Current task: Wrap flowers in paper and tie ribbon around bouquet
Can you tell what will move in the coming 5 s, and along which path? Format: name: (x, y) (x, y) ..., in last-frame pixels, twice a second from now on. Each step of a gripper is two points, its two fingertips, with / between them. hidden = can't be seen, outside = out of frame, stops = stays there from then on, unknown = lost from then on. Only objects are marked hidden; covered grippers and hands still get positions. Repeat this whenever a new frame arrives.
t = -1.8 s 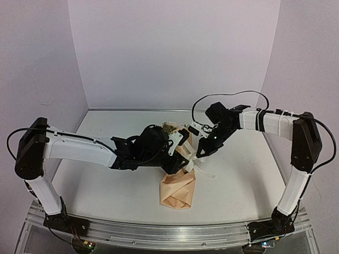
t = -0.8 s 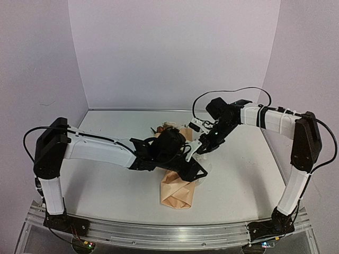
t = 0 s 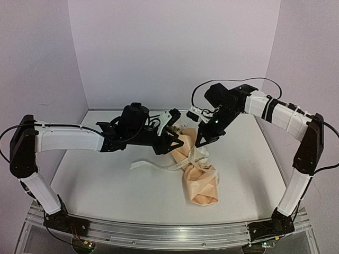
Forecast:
flower bouquet in peach paper: (192, 165) (192, 169) (190, 170) (190, 171) (190, 171) (190, 171) (190, 171) (189, 171) (186, 170) stops
cream printed ribbon: (186, 164) (188, 167) (187, 169) (187, 169) (187, 169) (187, 169) (187, 169) (186, 168) (182, 168) (179, 169) (179, 169)
left gripper: (179, 136)/(184, 143) (187, 144)/(190, 152) (182, 145)/(186, 152) (184, 144)/(187, 152) (188, 148)/(190, 156) (192, 150)/(193, 158) (194, 153)/(195, 157) (194, 152)/(194, 154) (193, 151)/(192, 153) (191, 152)/(191, 154) (189, 153)/(189, 155)
right gripper: (195, 145)/(197, 147) (195, 148)/(197, 150) (200, 165)/(202, 167) (198, 159)/(200, 161) (196, 155)/(198, 157) (196, 156)/(197, 158) (197, 157)/(198, 159) (197, 164)/(199, 166) (195, 172)/(197, 175) (192, 174)/(194, 177) (192, 177)/(193, 180)

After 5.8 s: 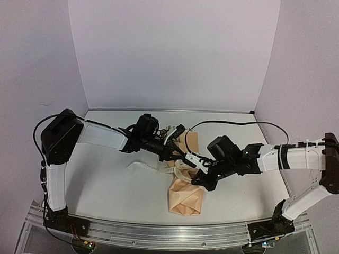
flower bouquet in peach paper: (184, 170) (182, 170) (180, 170) (179, 170) stops
left gripper: (186, 156)/(185, 158) (183, 155)/(182, 157) (179, 155)/(178, 157) (177, 155)/(177, 158) (177, 154)/(180, 161) (184, 164)/(187, 175) (183, 169)/(184, 178) (175, 166)/(174, 170) (164, 165)/(163, 168) (159, 167)/(158, 169) (159, 162)/(161, 167)
right gripper: (191, 182)/(193, 185) (200, 180)/(202, 183) (211, 178)/(213, 181) (214, 176)/(216, 179) (209, 175)/(211, 178) (207, 174)/(208, 177) (205, 172)/(207, 175) (204, 172)/(206, 174) (205, 170)/(206, 173) (208, 170)/(210, 173) (208, 171)/(210, 174)

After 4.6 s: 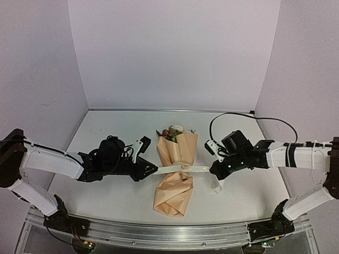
left gripper: (158, 168)/(157, 170) (159, 160)/(163, 166) (169, 160)/(173, 167) (180, 169)/(181, 173) (180, 174)/(179, 176) (171, 169)/(170, 172) (162, 174)/(161, 177) (164, 174)/(162, 177) (176, 156)/(176, 160) (177, 161)/(176, 165) (176, 163)/(174, 166)
right gripper: (209, 170)/(211, 173) (208, 172)/(209, 174) (207, 173)/(208, 176) (206, 172)/(207, 175) (204, 171)/(206, 173) (205, 170)/(206, 172) (207, 169)/(208, 171) (201, 173)/(203, 176) (199, 171)/(201, 174) (198, 169)/(200, 171) (198, 168)/(200, 170)

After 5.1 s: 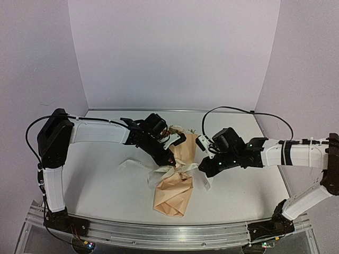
left gripper: (175, 164)/(174, 166) (177, 164)/(176, 166) (179, 164)/(177, 167) (180, 163)/(178, 166) (181, 163)/(179, 166) (180, 158)/(180, 161) (179, 157)/(178, 160) (179, 159)/(178, 161) (179, 164)/(178, 166) stops
right gripper: (198, 168)/(200, 170) (190, 167)/(191, 169) (182, 165)/(183, 168) (181, 160)/(183, 163) (180, 157)/(182, 161) (179, 159)/(180, 162) (179, 158)/(180, 162) (179, 159)/(180, 163) (180, 159)/(180, 162) stops

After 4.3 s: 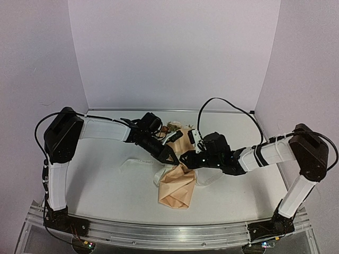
left gripper: (179, 163)/(178, 165) (179, 163)/(178, 165) (180, 163)/(178, 165) (180, 162)/(178, 165) (180, 162)/(179, 164) (177, 152)/(176, 155) (178, 152)/(176, 154) (180, 156)/(177, 158) (179, 157)/(177, 159) (179, 156)/(177, 158) (182, 152)/(180, 154)
right gripper: (180, 156)/(180, 160) (181, 157)/(181, 161) (182, 158)/(182, 161) (182, 157)/(183, 160) (183, 157)/(183, 159) (182, 157)/(183, 159) (182, 157)/(183, 160) (183, 158)/(184, 160) (184, 159)/(184, 161) (185, 158)/(186, 161) (189, 154)/(189, 157)

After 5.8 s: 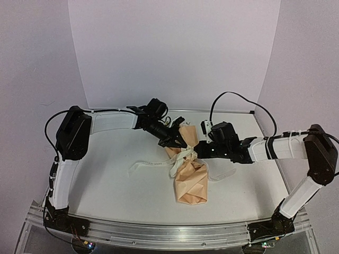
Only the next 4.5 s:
flower bouquet in peach paper: (187, 163) (188, 163) (191, 162) (191, 162) (191, 162) (191, 162) (191, 162) (194, 161) stops
cream printed ribbon: (182, 160) (183, 160) (185, 159) (185, 157) (185, 157) (185, 157) (185, 158) (188, 160) stops
left gripper: (187, 146)/(185, 148) (187, 147)/(185, 150) (186, 144)/(184, 146) (181, 142)/(179, 144) (181, 142)/(179, 144) (180, 142)/(179, 144) (179, 145)/(178, 147) (182, 150)/(181, 152) stops
right gripper: (194, 148)/(194, 150) (196, 149)/(197, 152) (200, 150)/(201, 153) (198, 155)/(200, 158) (189, 162)/(191, 165) (187, 163)/(189, 166) (194, 163)/(196, 165) (206, 161)/(208, 164) (212, 160)/(213, 162) (214, 159)/(216, 162)

